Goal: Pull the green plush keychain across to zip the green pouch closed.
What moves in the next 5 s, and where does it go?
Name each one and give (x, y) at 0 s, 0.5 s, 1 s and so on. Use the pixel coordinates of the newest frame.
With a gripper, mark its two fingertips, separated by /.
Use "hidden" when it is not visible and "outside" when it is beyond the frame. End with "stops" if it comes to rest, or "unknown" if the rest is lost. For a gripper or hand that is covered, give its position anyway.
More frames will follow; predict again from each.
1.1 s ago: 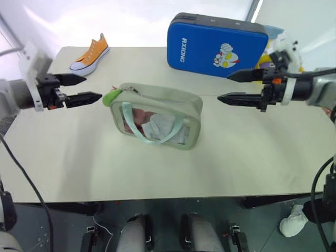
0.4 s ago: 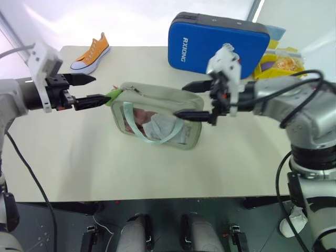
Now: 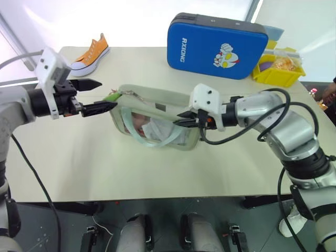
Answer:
green plush keychain: (112, 98) (114, 106) (114, 105) (114, 102) (120, 98) (150, 92) (152, 91) (153, 89) (153, 88) (157, 86) (182, 83)
left gripper: (102, 84)/(118, 104) (102, 85)/(118, 103) (94, 93)/(110, 111) (103, 99)/(112, 109) (119, 103)/(120, 106) (141, 94)/(143, 102) (122, 87)/(130, 109) (124, 110)/(125, 112) (125, 110)/(126, 112) stops
right gripper: (176, 115)/(173, 122) (183, 107)/(180, 113) (201, 101)/(198, 118) (198, 105)/(195, 116) (195, 108)/(192, 112) (192, 107)/(190, 112) (192, 106)/(189, 111) (192, 105)/(188, 110) (180, 88)/(175, 103) (161, 83)/(157, 95) (185, 83)/(183, 88)

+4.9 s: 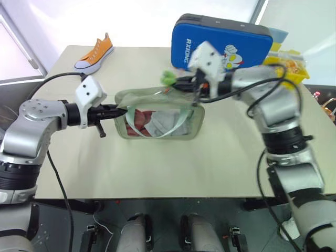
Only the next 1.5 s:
green plush keychain: (170, 79) (232, 96) (209, 121) (205, 120)
left gripper: (127, 110)/(128, 112) (129, 111)/(130, 112) (124, 107)/(128, 114) (117, 100)/(126, 115)
right gripper: (173, 81)/(171, 86) (234, 93)/(232, 97) (219, 105)/(213, 115) (230, 85)/(218, 106)

